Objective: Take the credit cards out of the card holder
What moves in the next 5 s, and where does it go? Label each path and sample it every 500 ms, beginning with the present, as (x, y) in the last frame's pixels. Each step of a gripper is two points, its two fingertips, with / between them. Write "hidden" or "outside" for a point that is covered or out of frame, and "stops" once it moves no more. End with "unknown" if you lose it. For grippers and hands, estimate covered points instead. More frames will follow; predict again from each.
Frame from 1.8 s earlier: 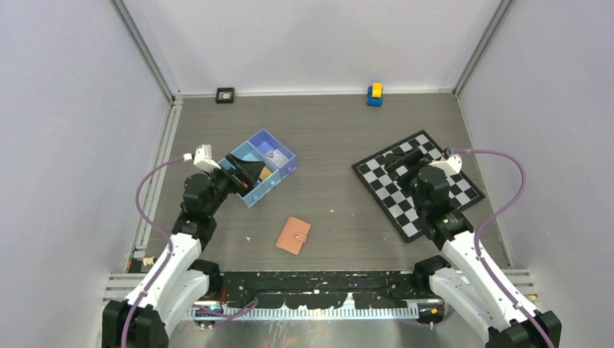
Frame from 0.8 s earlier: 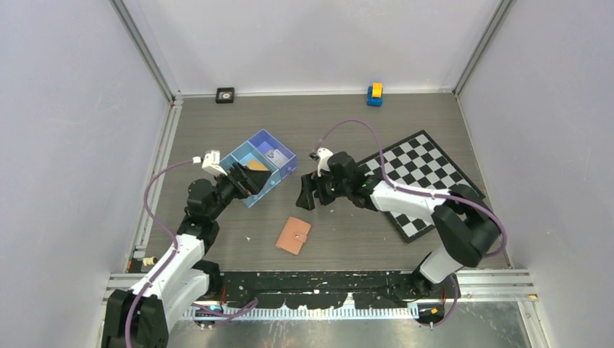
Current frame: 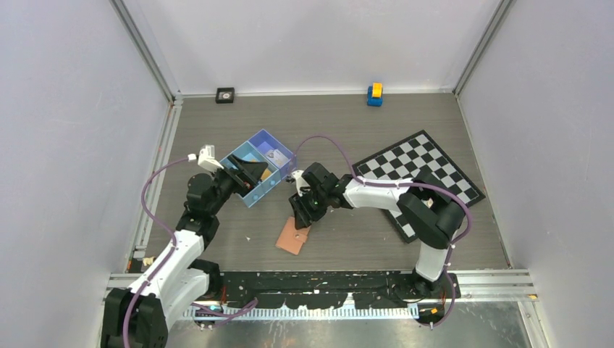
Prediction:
brown leather card holder: (294, 236) (308, 216) (322, 199) (327, 196) (327, 196) (325, 196) (326, 198) (327, 200) (326, 200) (325, 199) (320, 197)
robot's left gripper: (252, 170)/(266, 163) (255, 171)/(270, 165) (283, 178)/(300, 181) (300, 190)/(318, 196) (303, 191)/(321, 197) (309, 192)/(320, 194) (315, 196)/(315, 196) (308, 193)/(316, 193) (316, 198)/(323, 198) (320, 199)/(321, 198) (313, 197)/(315, 196)
robot's right gripper: (297, 227)/(305, 221) (303, 219)/(303, 219) (337, 188)/(337, 188) (335, 187)/(350, 186) (337, 190)/(346, 191) (334, 189)/(341, 191) (330, 186)/(344, 190) (327, 187)/(343, 193) (330, 193)/(340, 197) (326, 190)/(340, 196) (320, 195)/(335, 198)

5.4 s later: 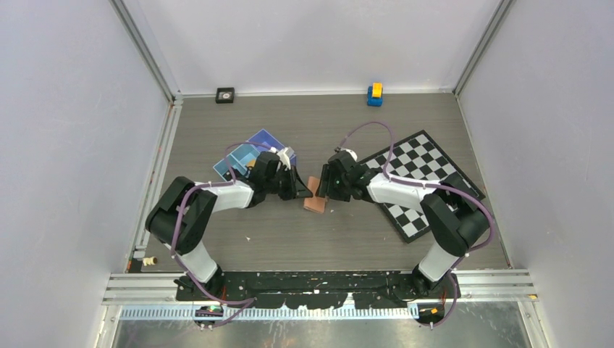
robot's left gripper: (310, 195)/(312, 195) (304, 189)/(306, 188) (301, 189)/(302, 188) (305, 192)/(307, 192) (306, 194)/(307, 193) (300, 194)/(305, 193) (293, 194)/(316, 196) (293, 196)/(316, 199) (298, 195)/(314, 195) (303, 191)/(308, 190) (301, 188)/(301, 188)
robot's right gripper: (318, 194)/(332, 196) (317, 187)/(331, 188) (336, 188)/(350, 188) (320, 190)/(336, 191) (317, 194)/(324, 194) (325, 192)/(325, 192) (323, 193)/(323, 193) (323, 191)/(323, 191) (325, 187)/(325, 187) (332, 187)/(332, 187) (341, 185)/(342, 185)

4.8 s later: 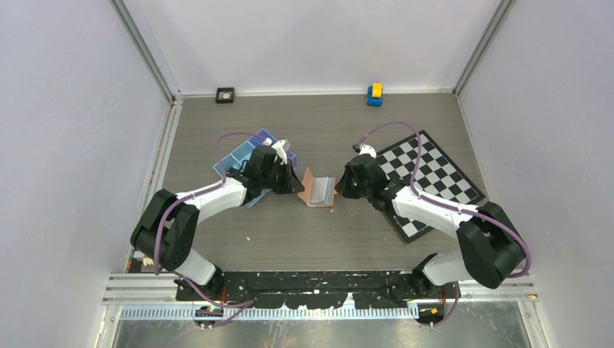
robot's left gripper: (303, 188)/(303, 188) (299, 192)/(299, 192) (299, 192)/(300, 192) (299, 193)/(300, 193) (303, 193)/(304, 193) (304, 194)/(319, 193) (304, 194)/(321, 193) (304, 194)/(309, 194) (303, 192)/(304, 192) (304, 192)/(306, 192) (305, 196)/(316, 194)
robot's right gripper: (338, 187)/(338, 187) (347, 179)/(348, 180) (337, 175)/(355, 183) (332, 185)/(345, 191) (330, 184)/(334, 186) (328, 190)/(330, 191) (325, 191)/(329, 192) (322, 185)/(334, 188) (327, 187)/(331, 188) (323, 187)/(326, 188) (321, 189)/(323, 190)

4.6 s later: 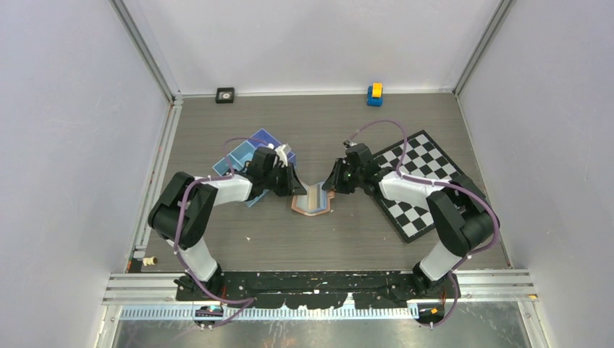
brown leather card holder: (313, 198) (312, 199) (311, 200) (309, 196) (306, 185) (303, 184) (302, 182) (307, 178) stops
orange credit card: (315, 198) (315, 200) (315, 201) (315, 197) (313, 184) (311, 183) (311, 180) (315, 177) (318, 174) stops
robot's left gripper: (304, 193)/(307, 192) (306, 196)/(316, 194) (308, 196)/(309, 196) (304, 187)/(304, 187) (301, 177)/(301, 177) (299, 177)/(299, 177) (299, 174)/(299, 174) (306, 168)/(306, 168) stops
robot's right gripper: (323, 188)/(326, 189) (321, 189)/(323, 190) (318, 189)/(325, 191) (312, 187)/(327, 192) (325, 172)/(342, 176) (324, 182)/(339, 184) (326, 182)/(338, 183) (326, 180)/(336, 180) (332, 177)/(338, 177) (332, 178)/(341, 178) (333, 176)/(347, 178)

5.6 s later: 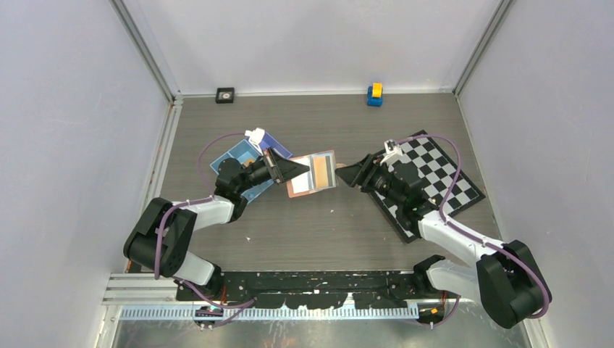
brown leather card holder: (312, 174) (312, 175) (309, 180) (310, 180) (311, 179) (312, 178) (314, 179) (325, 177) stops
orange credit card: (322, 172) (322, 173) (318, 179) (306, 178) (306, 178) (306, 178) (309, 179) hidden hidden hidden (319, 179)
robot's left gripper: (309, 167)/(309, 167) (309, 168)/(309, 168) (307, 172)/(308, 172) (308, 172)/(308, 172) (309, 171)/(309, 171) (310, 171)/(310, 171) (310, 171)/(311, 170) (310, 173)/(316, 170) (317, 182)/(330, 183) (321, 187)/(326, 187) (320, 185)/(321, 185)
robot's right gripper: (336, 171)/(347, 173) (333, 172)/(344, 175) (325, 180)/(338, 181) (308, 190)/(323, 186) (314, 190)/(324, 188) (320, 187)/(327, 186) (326, 183)/(326, 183) (329, 184)/(329, 184) (324, 187)/(324, 187) (328, 190)/(328, 190) (335, 183)/(335, 183)

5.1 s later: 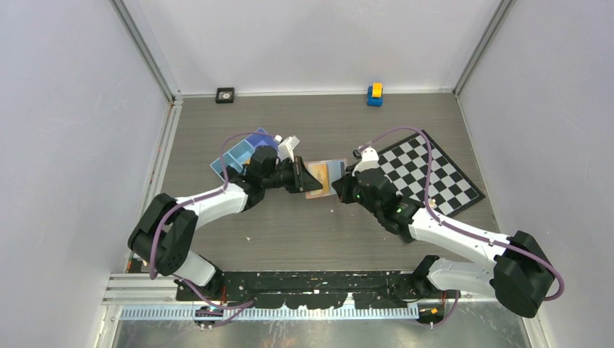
brown leather card holder: (326, 179) (324, 177) (324, 177) (327, 176) (328, 174) (327, 175) (325, 173) (323, 171) (312, 169) (296, 165) (277, 162)
orange credit card: (319, 179) (318, 177) (319, 175) (323, 175) (323, 173) (323, 174) (324, 172) (325, 170) (334, 167) (337, 170) (320, 181)
robot's left gripper: (320, 185)/(321, 185) (317, 182)/(319, 182) (323, 182)/(324, 182) (327, 181)/(328, 181) (327, 179)/(328, 179) (322, 179)/(323, 178) (321, 176)/(321, 176) (320, 173)/(320, 173) (311, 171)/(311, 171) (297, 169)/(298, 169) (277, 165)/(278, 165)
robot's right gripper: (335, 183)/(335, 183) (343, 175)/(357, 175) (327, 184)/(335, 182) (331, 172)/(335, 173) (329, 170)/(330, 170) (333, 171)/(333, 171) (333, 170)/(335, 171) (329, 170)/(329, 171) (342, 167)/(342, 167) (347, 171)/(347, 171) (325, 181)/(325, 181)

